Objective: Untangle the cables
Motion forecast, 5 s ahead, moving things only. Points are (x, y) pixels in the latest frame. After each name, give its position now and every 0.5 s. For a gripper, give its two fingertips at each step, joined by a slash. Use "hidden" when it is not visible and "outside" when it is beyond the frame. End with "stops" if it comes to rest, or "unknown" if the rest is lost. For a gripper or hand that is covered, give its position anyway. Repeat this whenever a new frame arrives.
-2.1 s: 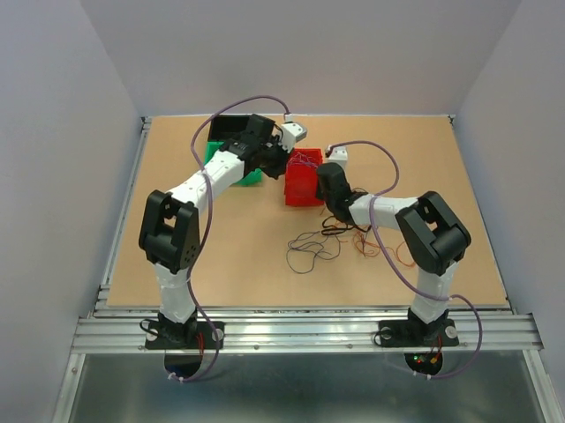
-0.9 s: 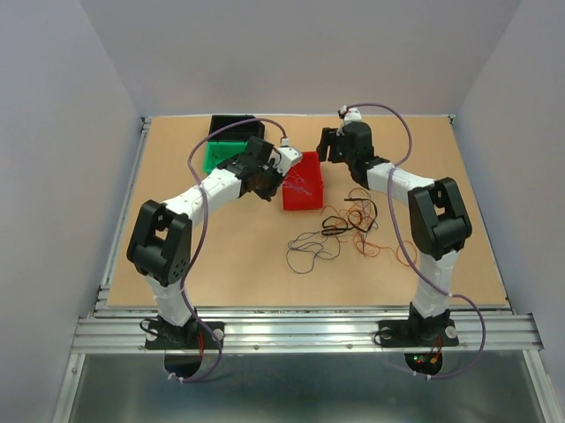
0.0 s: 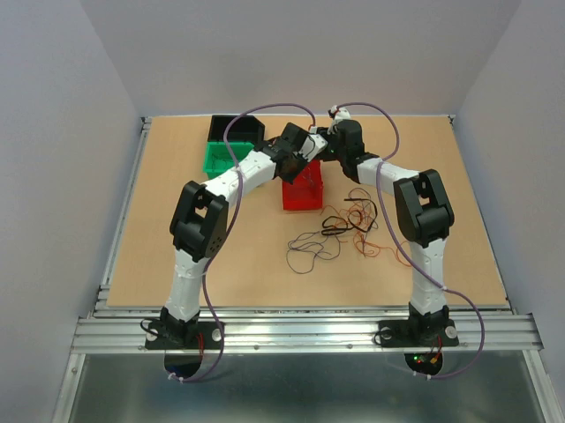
red bin: (303, 181) (302, 184) (301, 188) (301, 189) (301, 189) (301, 189) (301, 189) (303, 191) (309, 190) (311, 190) (305, 194)
thin blue cable: (306, 179) (307, 181) (303, 184) (306, 184) (306, 187) (305, 188) (305, 188) (305, 190) (310, 190) (312, 190) (308, 193)
robot's left gripper: (290, 176)/(290, 176) (296, 180)/(296, 180) (297, 189)/(297, 189) (300, 182)/(300, 182) (301, 182)/(301, 182) (298, 182)/(304, 186) (303, 181)/(303, 181) (304, 188)/(304, 188) (308, 187)/(308, 187) stops
robot's right gripper: (309, 149)/(318, 148) (321, 154)/(330, 155) (331, 162)/(339, 162) (331, 168)/(331, 168) (329, 168)/(329, 168) (323, 174)/(323, 174) (320, 177)/(320, 177) (312, 169)/(312, 169) (322, 173)/(322, 173) (341, 166)/(341, 166) (327, 162)/(327, 162)

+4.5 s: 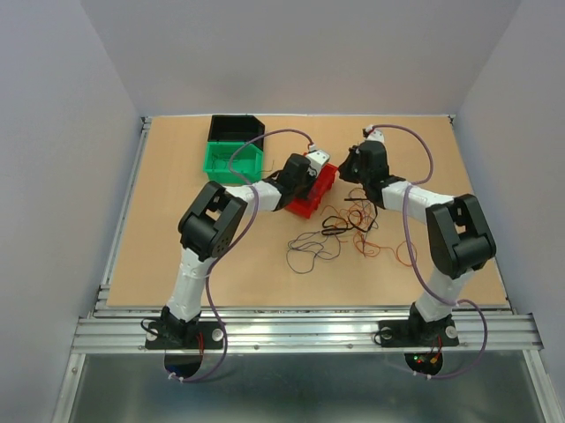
red bin: (312, 189) (305, 194) (303, 196) (307, 200) stops
thin blue cable: (313, 190) (308, 192) (309, 195) (313, 200) stops
long dark blue cable: (313, 250) (313, 250) (313, 250) (313, 250) (313, 250) (313, 250) (313, 250) (313, 250) (312, 250) (309, 250) (299, 214)
robot's left gripper: (308, 187)/(308, 187) (310, 187)/(310, 187) (320, 186)/(320, 186) (323, 188)/(323, 188) (317, 188)/(321, 192) (312, 182)/(320, 189) (289, 172)/(304, 191) (292, 230)/(299, 253) (292, 240)/(296, 252) (295, 243)/(295, 243) (284, 198)/(284, 198)
robot's right gripper: (341, 166)/(341, 166) (328, 161)/(328, 161) (322, 175)/(322, 175) (324, 173)/(324, 173) (326, 172)/(326, 172) (326, 172)/(326, 172) (333, 175)/(345, 175) (340, 199)/(361, 200) (345, 199)/(366, 200) stops

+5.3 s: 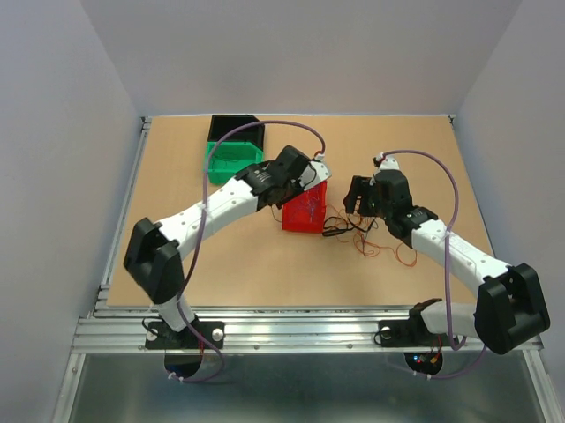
long dark blue cable: (299, 197) (316, 187) (306, 194) (299, 195) stops
thin blue cable: (364, 224) (364, 224) (364, 224) (364, 224) (362, 222) (357, 220) (347, 219) (343, 223) (342, 224) (344, 231) (347, 239)
black cable: (350, 223) (350, 223) (350, 223) (348, 223) (347, 219) (344, 215) (338, 218) (336, 223) (336, 226) (337, 234) (338, 231)
robot's left gripper: (280, 192)/(280, 192) (299, 186)/(299, 186) (290, 199)/(292, 201) (293, 171)/(301, 178) (284, 162)/(297, 175) (293, 181)/(304, 197) (297, 182)/(308, 203) (325, 200)/(331, 221) (336, 196)/(336, 197) (326, 192)/(326, 192) (324, 200)/(324, 202)
robot's right gripper: (345, 199)/(366, 201) (348, 199)/(369, 201) (353, 196)/(375, 199) (353, 208)/(369, 210) (362, 209)/(362, 209) (359, 191)/(359, 191) (344, 202)/(344, 202) (336, 208)/(336, 208) (333, 209)/(333, 209) (340, 201)/(350, 196) (349, 210)/(358, 210)

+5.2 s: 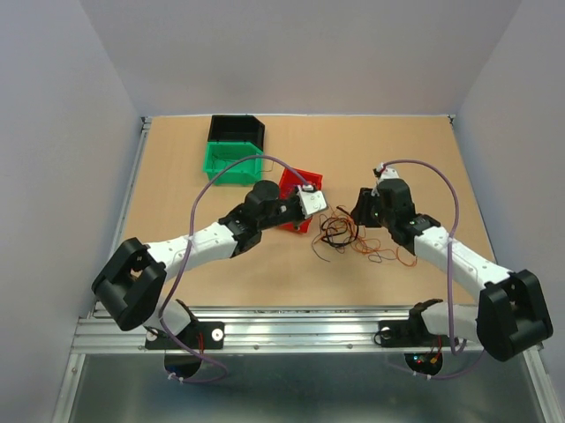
thin blue cable: (348, 242) (349, 243) (350, 244) (352, 244) (352, 242) (350, 241) (348, 241) (337, 236) (310, 206) (259, 131) (276, 157)
black cable: (338, 230) (339, 230) (340, 230) (340, 229) (340, 227) (340, 227) (340, 227) (340, 228) (342, 228) (346, 226) (349, 225)
robot's left gripper: (323, 203)/(324, 206) (327, 208)/(329, 224) (332, 230)/(331, 246) (337, 230)/(336, 244) (334, 226)/(332, 242) (330, 225)/(326, 242) (329, 238)/(328, 241) (332, 229)/(332, 229) (311, 197)/(311, 197) (246, 130)/(246, 130) (271, 150)/(271, 150)
robot's right gripper: (351, 213)/(360, 213) (354, 219)/(358, 219) (357, 219)/(357, 219) (357, 218)/(357, 218) (357, 217)/(357, 217) (357, 217)/(357, 217) (357, 217)/(357, 217) (361, 215)/(361, 215) (378, 201)/(378, 201) (396, 197)/(396, 197) (403, 198)/(403, 198)

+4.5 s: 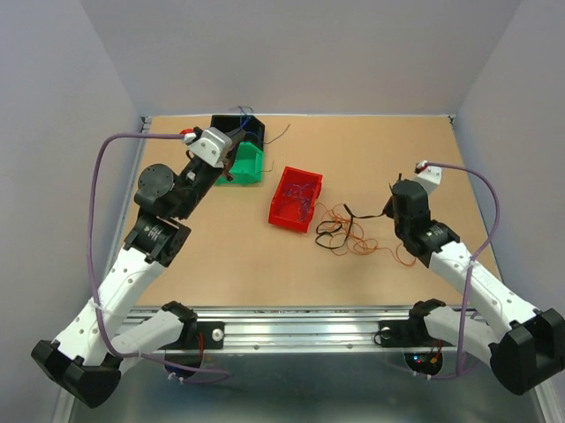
thin blue cable: (256, 126) (276, 158) (281, 170) (285, 173) (290, 174) (291, 184) (294, 188) (297, 192) stops
robot's left gripper: (246, 129)/(246, 129) (272, 151)/(272, 151) (286, 166)/(286, 166) (287, 167)/(287, 167) (292, 166)/(292, 166) (291, 175)/(291, 175) (291, 169)/(291, 169) (296, 165)/(296, 165) (304, 183)/(304, 183) (297, 193)/(297, 193) (299, 198)/(303, 202)

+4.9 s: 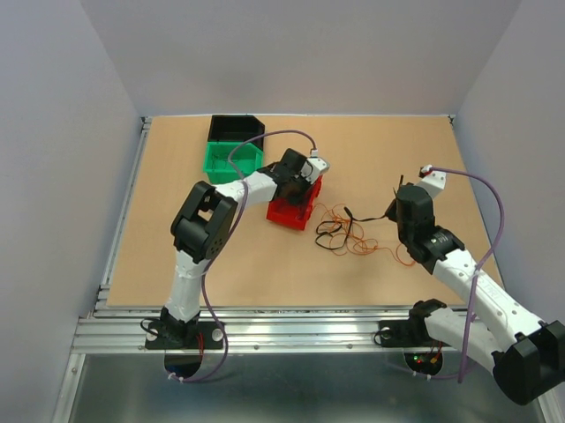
black cable: (349, 225) (347, 224) (345, 221) (344, 219) (343, 222) (330, 193) (287, 143) (245, 114) (247, 104) (250, 102) (250, 107)
orange cable: (358, 237) (358, 237) (360, 238) (360, 238) (360, 239) (357, 237) (351, 234) (329, 226) (320, 225) stops
robot's left gripper: (300, 199)/(302, 201) (295, 177)/(304, 186) (301, 192)/(313, 216) (335, 207)/(340, 230) (336, 212)/(336, 212) (327, 160)/(327, 160) (260, 94)/(260, 94) (199, 44)/(199, 44) (216, 37)/(216, 37) (219, 48)/(219, 48) (219, 54)/(219, 54)
robot's right gripper: (398, 199)/(398, 199) (393, 196)/(393, 196) (378, 189)/(378, 189) (368, 190)/(368, 190) (374, 188)/(374, 188) (372, 188)/(394, 192) (355, 199)/(377, 200) (343, 203)/(364, 199) (311, 220)/(326, 211) (278, 220)/(293, 202) (267, 209)/(267, 208)

